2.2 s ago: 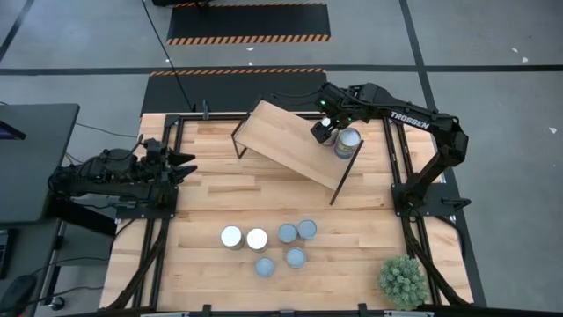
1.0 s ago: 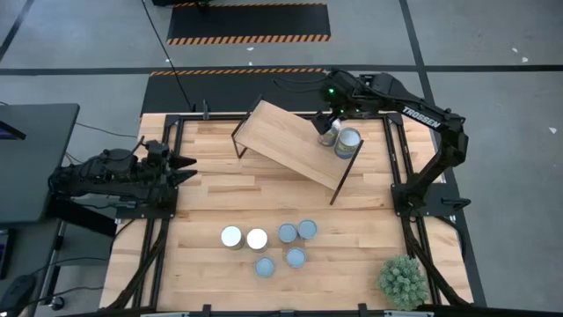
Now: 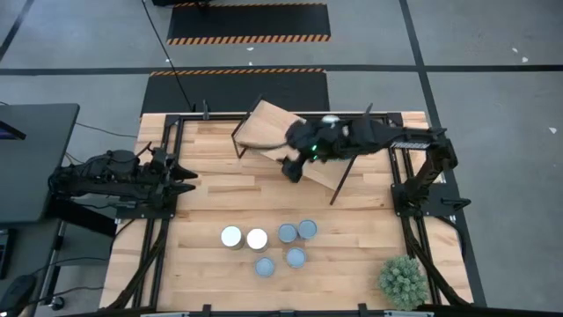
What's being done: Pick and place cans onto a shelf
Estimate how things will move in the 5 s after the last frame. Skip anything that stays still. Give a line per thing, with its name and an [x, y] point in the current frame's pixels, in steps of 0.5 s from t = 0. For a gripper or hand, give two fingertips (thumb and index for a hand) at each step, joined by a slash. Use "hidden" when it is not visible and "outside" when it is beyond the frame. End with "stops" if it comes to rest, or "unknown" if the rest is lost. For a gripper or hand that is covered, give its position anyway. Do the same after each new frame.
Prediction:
tall can with yellowish label: [257, 240] [257, 240] hidden hidden hidden hidden hidden hidden hidden [265, 214] [263, 215]
robot's right gripper: [277, 161]/[289, 142] [252, 207]/[262, 188] [247, 249]/[253, 226] [251, 252]/[253, 226] [252, 248]/[253, 222] [255, 251]/[253, 225] [255, 252]/[252, 227] [256, 246]/[254, 225] [256, 229]/[254, 209] [267, 223]/[261, 203] [271, 219]/[265, 196]

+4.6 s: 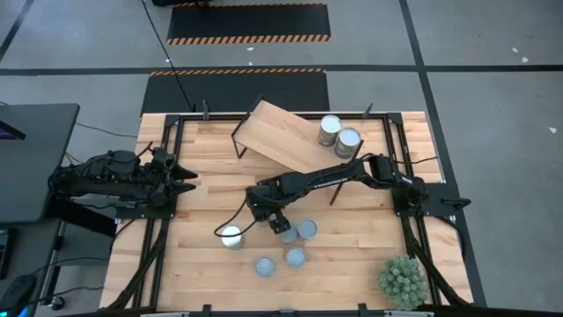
robot's right gripper: [270, 222]/[264, 202] [267, 219]/[264, 196] [259, 220]/[271, 200] [258, 214]/[274, 197] [266, 206]/[275, 196] [267, 208]/[274, 200] [269, 204]/[271, 202] [270, 203]/[270, 203] [266, 201]/[267, 199] [266, 206]/[266, 195] [263, 210]/[264, 196]

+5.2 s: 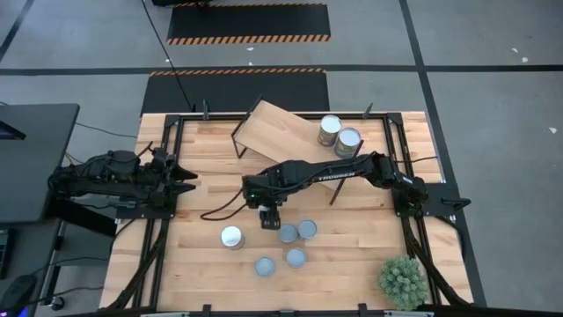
robot's right gripper: [263, 217]/[264, 200] [262, 227]/[263, 203] [258, 230]/[259, 206] [259, 229]/[260, 204] [259, 220]/[258, 196] [259, 224]/[257, 200] [256, 225]/[255, 201] [262, 221]/[261, 197] [261, 219]/[259, 195] [261, 222]/[260, 198] [264, 224]/[262, 201]

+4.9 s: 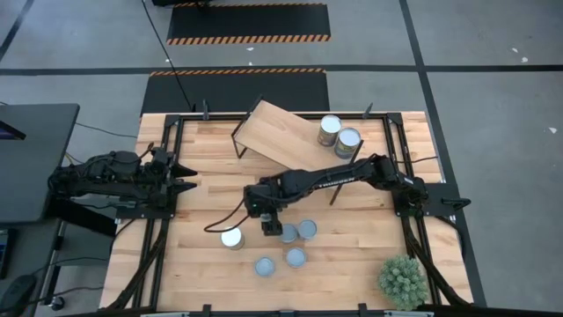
tall can with yellowish label: [266, 212] [266, 212] [266, 212] [266, 212] [266, 212] [266, 212] [259, 205] [251, 186] [252, 157] [259, 124] [274, 111]
robot's right gripper: [263, 226]/[262, 202] [264, 227]/[262, 203] [263, 224]/[262, 200] [262, 222]/[261, 198] [262, 223]/[263, 200] [262, 222]/[264, 202] [256, 213]/[258, 195] [246, 195]/[246, 176] [250, 163]/[252, 143] [259, 129]/[265, 110] [271, 116]/[277, 98]

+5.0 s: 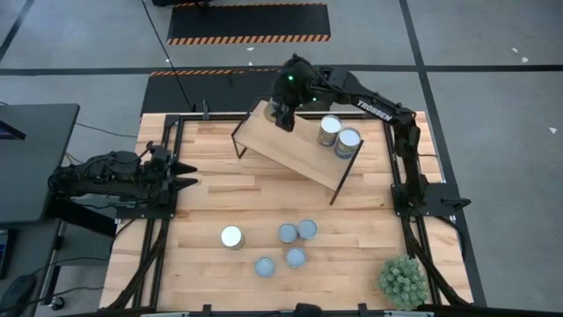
tall can with yellowish label: [274, 111] [286, 110] [298, 114] [301, 118] [301, 121] [303, 121] [305, 121] [305, 122] [305, 122] [309, 122] [312, 121]
robot's right gripper: [271, 116]/[277, 98] [280, 112]/[285, 95] [296, 118]/[301, 103] [295, 121]/[300, 106] [297, 126]/[302, 112] [299, 128]/[305, 111] [291, 119]/[299, 100] [283, 114]/[289, 100] [286, 108]/[289, 101] stops

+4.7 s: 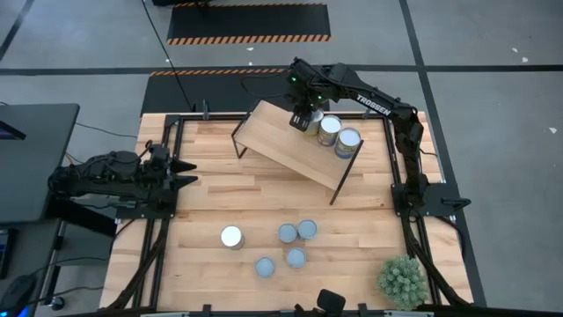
hand on the right: outside outside outside outside outside outside [441, 77]/[442, 83] [336, 56]/[339, 61] [231, 35]/[235, 39] [168, 23]/[173, 26] outside
robot's left gripper: [197, 167]/[198, 178] [197, 167]/[198, 178] [197, 167]/[198, 178] [198, 172]/[198, 182] [198, 178]/[197, 187] [198, 178]/[197, 187] [202, 179]/[201, 189] [212, 182]/[212, 191] [215, 186]/[213, 197] [213, 189]/[210, 203] [209, 195]/[204, 209]
robot's right gripper: [296, 114]/[299, 107] [290, 102]/[294, 96] [278, 110]/[282, 104] [262, 128]/[266, 122] [253, 149]/[257, 143] [244, 192]/[248, 184] [245, 245]/[248, 238] [250, 255]/[252, 248] [251, 252]/[253, 246] [239, 219]/[242, 214] [240, 232]/[242, 227]

